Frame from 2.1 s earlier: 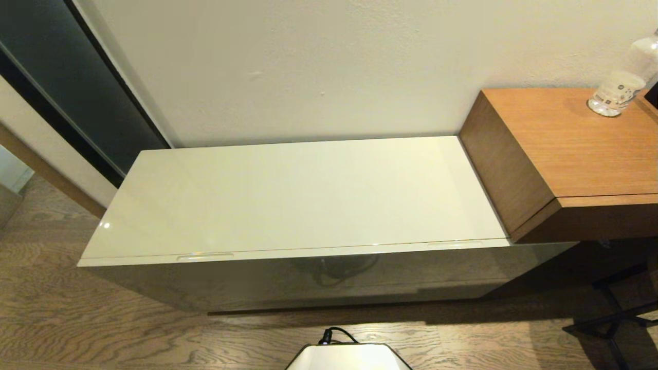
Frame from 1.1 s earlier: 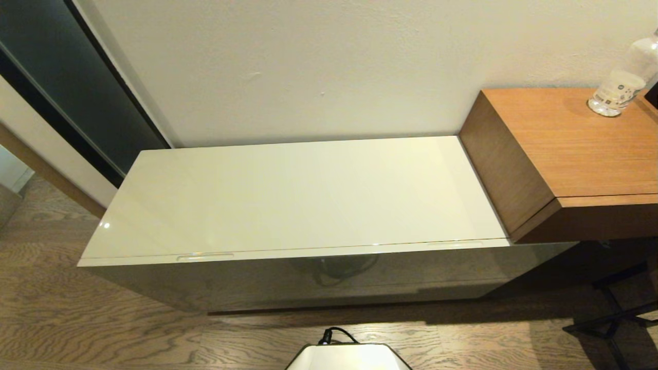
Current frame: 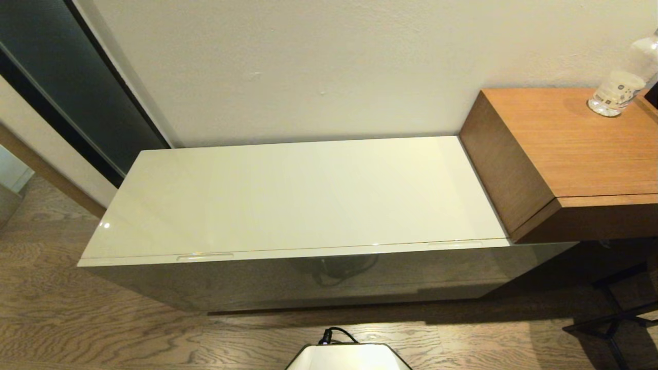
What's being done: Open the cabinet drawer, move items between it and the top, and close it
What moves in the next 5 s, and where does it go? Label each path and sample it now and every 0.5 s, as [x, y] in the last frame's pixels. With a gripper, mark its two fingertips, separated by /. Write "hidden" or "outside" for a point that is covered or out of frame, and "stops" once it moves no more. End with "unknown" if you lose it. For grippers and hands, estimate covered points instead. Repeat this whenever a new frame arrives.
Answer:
robot's left gripper: outside outside [6, 369]/outside [46, 311]/[50, 311] [128, 254]/[131, 254] [163, 250]/[165, 250] [185, 258]/[187, 258] [192, 249]/[194, 249] [193, 244]/[194, 244] [192, 251]/[194, 251] [196, 257]/[198, 257]
robot's right gripper: outside outside outside outside [580, 286]/[581, 286] [472, 242]/[473, 242] [453, 244]/[455, 244] [456, 245]/[457, 245] [453, 244]/[455, 244] [449, 245]/[450, 245] [447, 240]/[448, 240]

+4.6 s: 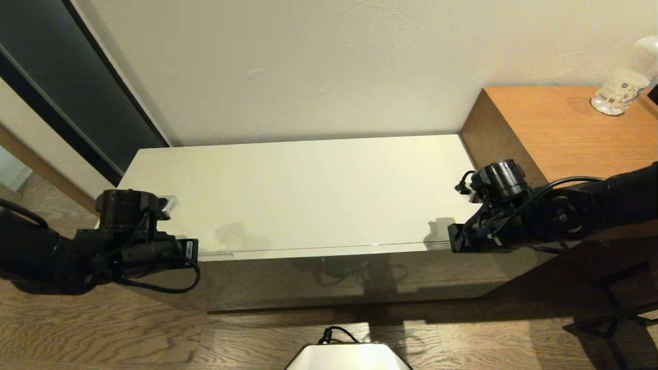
glossy white drawer: [329, 261] [329, 261] [329, 261] [329, 261] [329, 262] [330, 266] [330, 271] [331, 276] [331, 280] [332, 285] [332, 289]
robot's left gripper: [192, 252]/[194, 252] [197, 258]/[198, 258] [198, 258]/[200, 258] [199, 262]/[200, 262] [200, 268]/[202, 268] [198, 282]/[200, 282] [196, 294]/[198, 294] [193, 303]/[195, 304] [190, 316]/[192, 316] [185, 330]/[187, 330] [184, 335]/[186, 335]
robot's right gripper: [448, 244]/[449, 244] [447, 241]/[448, 241] [447, 245]/[448, 245] [447, 246]/[448, 246] [447, 249]/[449, 249] [451, 258]/[452, 258] [454, 269]/[456, 269] [457, 275]/[458, 275] [459, 282]/[461, 282] [463, 291]/[464, 291] [472, 307]/[473, 307]

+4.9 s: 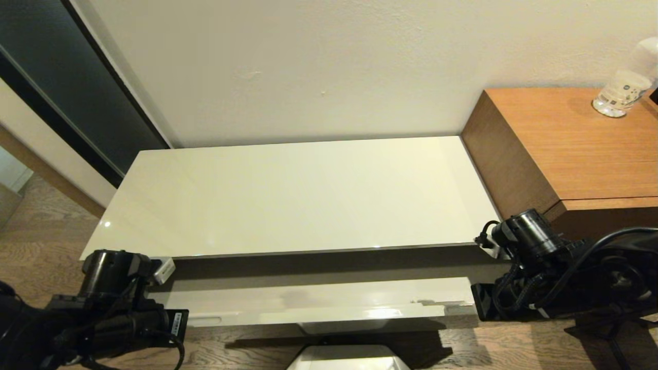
glossy white drawer: [332, 289] [332, 290] [332, 291] [332, 292] [333, 295] [333, 299] stops
robot's left gripper: [184, 335]/[186, 335] [184, 336]/[186, 336] [184, 338]/[186, 338] [183, 341]/[186, 341] [183, 349]/[185, 350] [180, 361]/[182, 361] outside outside [174, 357]/[177, 357] [155, 334]/[157, 334] [112, 327]/[115, 327]
robot's right gripper: [471, 306]/[473, 306] [471, 308]/[473, 308] [470, 311]/[471, 311] [468, 312]/[470, 312] [472, 322]/[473, 322] [477, 335]/[478, 335] [480, 346]/[481, 346] [481, 345]/[483, 345] [493, 335]/[494, 335] [509, 326]/[510, 326] [561, 307]/[562, 307]

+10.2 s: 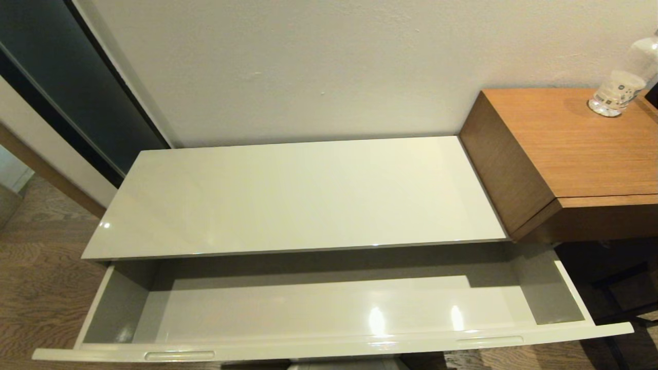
robot's left gripper: outside outside outside outside outside outside outside outside outside [24, 368]/[26, 368] outside

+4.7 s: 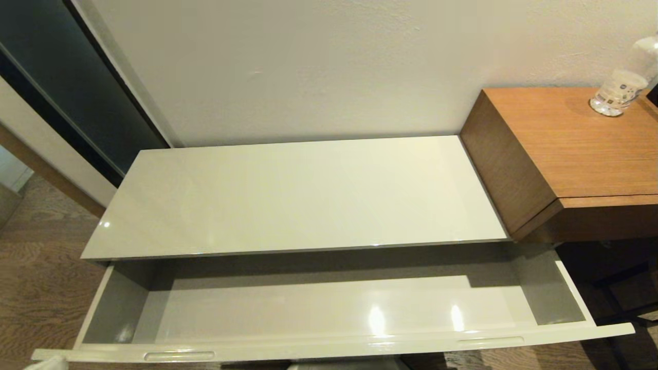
glossy white drawer: [333, 302] [333, 302] [333, 302] [333, 302] [333, 302] [333, 302] [333, 302] [333, 302] [333, 299] [332, 289] [331, 274]
robot's left gripper: [67, 358]/[70, 358] outside outside outside outside outside outside outside outside [207, 364]/[208, 364] [227, 327]/[229, 327]
robot's right gripper: outside outside outside outside outside outside [507, 364]/[508, 364] [494, 360]/[495, 361] [484, 348]/[485, 349] [473, 332]/[474, 332] [448, 289]/[449, 290]

